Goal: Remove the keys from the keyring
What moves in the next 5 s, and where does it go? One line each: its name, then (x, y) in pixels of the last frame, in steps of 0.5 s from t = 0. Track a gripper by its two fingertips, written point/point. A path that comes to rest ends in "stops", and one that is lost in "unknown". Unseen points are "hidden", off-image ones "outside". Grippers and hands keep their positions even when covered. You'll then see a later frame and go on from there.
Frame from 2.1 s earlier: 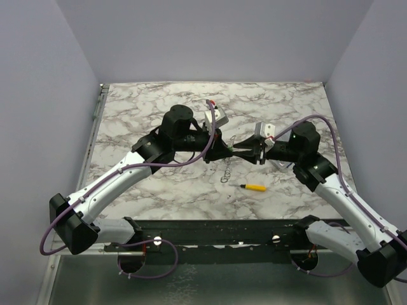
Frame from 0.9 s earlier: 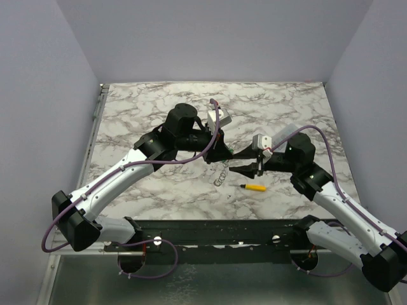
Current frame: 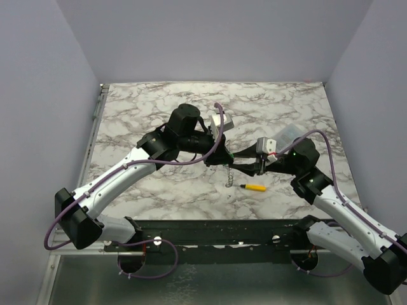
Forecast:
metal keyring holder with small rings: (228, 164) (227, 164) (226, 167) (226, 170) (225, 170) (223, 169) (220, 170) (217, 176) (221, 189) (216, 186) (216, 187)
key with green tag: (231, 156) (229, 158) (228, 161) (228, 165) (228, 165) (228, 164) hidden hidden hidden hidden hidden
robot's left gripper: (233, 160)/(234, 160) (232, 163)/(232, 164) (231, 166)/(231, 167) (231, 169)/(231, 170) (230, 169)/(230, 170) (229, 168)/(229, 169) (227, 167)/(227, 168) (224, 178)/(224, 179) (216, 178)/(216, 179) (212, 177)/(212, 178) (210, 180)/(210, 181)
robot's right gripper: (229, 164)/(231, 154) (229, 166)/(231, 155) (229, 167)/(230, 156) (229, 167)/(230, 159) (228, 168)/(229, 160) (227, 166)/(227, 166) (230, 165)/(230, 165) (231, 176)/(231, 176) (228, 183)/(229, 181) (223, 180)/(225, 175) (214, 182)/(216, 177)

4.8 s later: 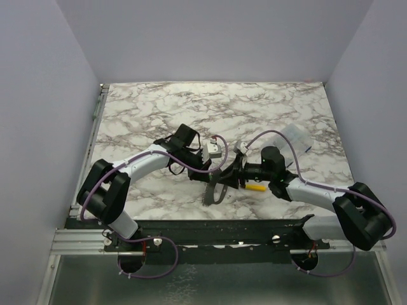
metal keyring holder with small rings: (216, 187) (216, 187) (215, 187) (212, 187) (211, 185) (208, 184) (208, 184) (202, 183) (205, 180) stops
robot's left gripper: (210, 180)/(210, 180) (210, 181)/(210, 181) (210, 180)/(210, 181) (210, 182)/(210, 182) (209, 182)/(209, 182) (207, 181)/(207, 182) (205, 181)/(205, 181) (202, 179)/(202, 180) (203, 178)/(202, 179) (206, 171)/(206, 172) (209, 167)/(208, 168)
robot's right gripper: (217, 181)/(219, 175) (214, 183)/(215, 178) (209, 184)/(211, 178) (209, 181)/(211, 174) (208, 179)/(209, 175) (209, 174)/(209, 174) (210, 178)/(212, 171) (214, 182)/(218, 165) (219, 177)/(221, 167) (215, 178)/(215, 171) (216, 179)/(216, 171)

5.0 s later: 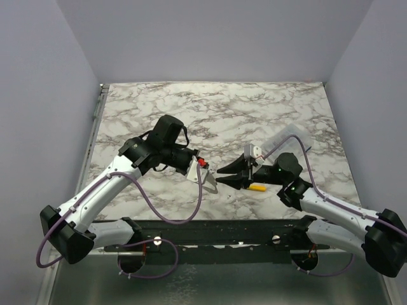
metal keyring holder with small rings: (207, 179) (207, 177) (208, 179) (208, 179) (208, 179) (209, 176) (211, 181) (216, 182) (217, 176) stops
robot's left gripper: (209, 167)/(208, 168) (210, 168)/(210, 168) (212, 168)/(211, 169) (213, 167)/(213, 168) (215, 167)/(214, 167) (217, 165)/(217, 166) (218, 169)/(218, 170) (217, 169)/(217, 170) (222, 169)/(222, 170) (229, 168)/(229, 169) (232, 168)/(232, 169)
robot's right gripper: (216, 179)/(216, 171) (218, 176)/(219, 167) (213, 174)/(214, 168) (211, 175)/(212, 168) (211, 172)/(211, 171) (211, 171)/(211, 171) (213, 174)/(213, 174) (214, 174)/(214, 174) (218, 174)/(220, 165) (222, 175)/(223, 165) (226, 180)/(229, 166)

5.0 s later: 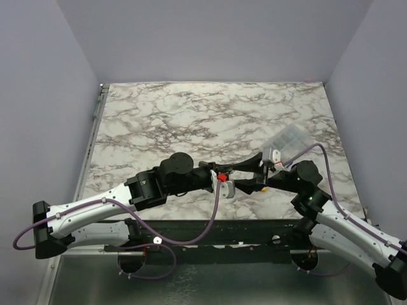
metal keyring holder with small rings: (220, 177) (221, 177) (221, 177) (220, 175) (216, 174) (215, 173) (215, 171) (216, 169) (217, 170) stops
key with green tag: hidden (228, 173) (228, 173) hidden hidden hidden (226, 165) (227, 162) (228, 165) stops
robot's left gripper: (232, 168)/(232, 169) (232, 169)/(232, 170) (232, 169)/(232, 170) (230, 164)/(230, 165) (228, 163)/(227, 166) (234, 144)/(231, 163) (220, 114)/(226, 130) (216, 142)/(218, 148) (221, 157)/(222, 162) stops
robot's right gripper: (226, 180)/(229, 166) (229, 179)/(231, 170) (230, 174)/(230, 172) (225, 171)/(225, 171) (222, 171)/(222, 171) (216, 166)/(216, 166) (220, 161)/(220, 161) stops

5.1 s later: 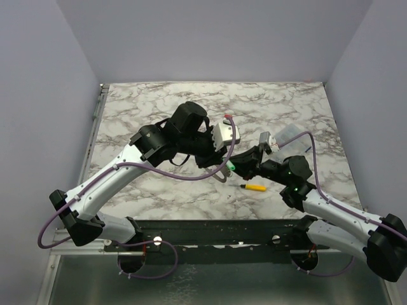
metal keyring holder with small rings: (219, 170) (217, 171) (215, 167) (212, 164) (213, 162) (214, 161) (214, 161) (214, 163) (211, 163) (210, 163) (213, 160)
key with green tag: (230, 166) (229, 166) (223, 166) hidden hidden hidden hidden hidden (223, 167) (221, 168) (218, 164)
robot's left gripper: (222, 156)/(223, 163) (222, 159)/(222, 159) (216, 159)/(216, 159) (210, 157)/(210, 157) (213, 154)/(213, 154) (214, 155)/(214, 155) (215, 156)/(215, 156) (215, 157)/(215, 157) (214, 157)/(214, 157) (214, 159)/(214, 160) (213, 156)/(213, 156)
robot's right gripper: (220, 160)/(220, 160) (220, 162)/(220, 162) (224, 168)/(228, 158) (220, 167)/(223, 159) (215, 165)/(217, 158) (216, 161)/(218, 155) (216, 157)/(218, 152) (217, 157)/(217, 157) (217, 159)/(217, 159) (218, 162)/(218, 162) (219, 170)/(220, 163)

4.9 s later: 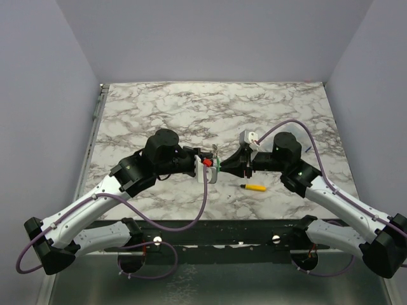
metal keyring holder with small rings: (213, 160) (214, 161) (212, 160) (209, 161) (207, 165) (214, 172) (207, 175) (201, 175) (199, 177) (201, 185) (200, 187)
key with green tag: (218, 165) (218, 160) (217, 158) (216, 157) (216, 161) (220, 168) (211, 172) (206, 173) (205, 180) (205, 184) hidden
robot's left gripper: (213, 156)/(213, 156) (213, 155)/(213, 156) (213, 156)/(213, 156) (212, 156)/(212, 156) (209, 162)/(209, 162) (213, 164)/(213, 164) (195, 178)/(195, 179) (188, 166)/(191, 175) (193, 170)/(196, 179) (198, 179)/(197, 184) (200, 179)/(199, 185)
robot's right gripper: (219, 169)/(220, 165) (218, 167)/(220, 156) (215, 163)/(217, 155) (216, 157)/(216, 157) (215, 164)/(215, 164) (221, 166)/(221, 166) (212, 171)/(212, 171) (208, 173)/(208, 173) (205, 176)/(205, 176) (204, 182)/(204, 182) (204, 183)/(204, 183)

